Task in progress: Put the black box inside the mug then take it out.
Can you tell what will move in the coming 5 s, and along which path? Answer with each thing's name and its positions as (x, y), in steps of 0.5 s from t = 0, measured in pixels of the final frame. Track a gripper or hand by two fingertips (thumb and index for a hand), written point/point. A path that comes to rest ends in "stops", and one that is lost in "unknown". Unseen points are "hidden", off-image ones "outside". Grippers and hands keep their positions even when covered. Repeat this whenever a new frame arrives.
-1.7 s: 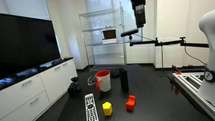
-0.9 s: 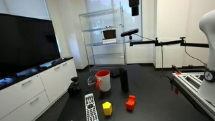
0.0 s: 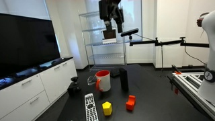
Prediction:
gripper: (120, 33)/(110, 33) (113, 41)/(105, 43) (117, 41)/(113, 44) (120, 49)/(124, 55) (116, 52)/(123, 56) (108, 60)/(117, 63) (109, 66)/(118, 68) (112, 66)/(120, 69) (114, 67)/(121, 71) (115, 69)/(122, 74) (116, 70)/(122, 75)

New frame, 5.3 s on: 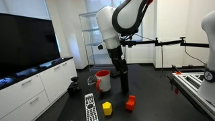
black box: (124, 79) (124, 79) (124, 79) (124, 68) (124, 57) (117, 53) (106, 55) (101, 57) (100, 59) (101, 67) (103, 78)
human hand: outside outside outside outside (206, 0)/(200, 1) (205, 2)/(199, 4) (203, 5)/(196, 8) stops
gripper: (118, 71)/(125, 76) (120, 71)/(127, 76) (122, 71)/(127, 76) (121, 73)/(125, 76) (122, 56)/(126, 58) (117, 41)/(120, 42) (104, 48)/(106, 49) (101, 51)/(102, 53) (99, 53)/(100, 54) (100, 52)/(101, 53) (99, 50)/(100, 51)

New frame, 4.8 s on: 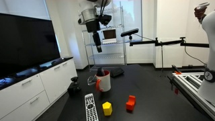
human hand: (204, 7)/(196, 9) (205, 6)/(197, 8) (205, 13)/(198, 14) (206, 14)/(201, 16) (207, 15)/(202, 18) stops
gripper: (99, 51)/(101, 52) (99, 50)/(100, 51) (99, 52)/(101, 53) (102, 62)/(104, 64) (104, 64)/(106, 67) (104, 66)/(107, 69) (105, 67)/(108, 71) (106, 67)/(108, 71) (108, 67)/(108, 72) (106, 66)/(104, 72) (105, 67)/(103, 72)

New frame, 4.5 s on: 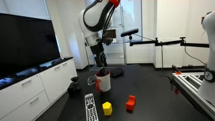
black box: (104, 78) (104, 78) (104, 78) (104, 77) (106, 64) (113, 62) (118, 74) (117, 80) (118, 84) stops
human hand: (208, 15)/(203, 18) (208, 16)/(203, 19) (208, 16)/(203, 19) (211, 10)/(205, 13) (213, 1)/(208, 2) outside outside outside outside outside outside
gripper: (106, 66)/(104, 72) (105, 67)/(102, 72) (105, 68)/(103, 74) (105, 71)/(104, 74) (108, 55)/(108, 58) (115, 49)/(116, 51) (117, 65)/(119, 69) (116, 72)/(119, 76) (115, 69)/(119, 76) (115, 68)/(118, 75) (111, 51)/(113, 55)

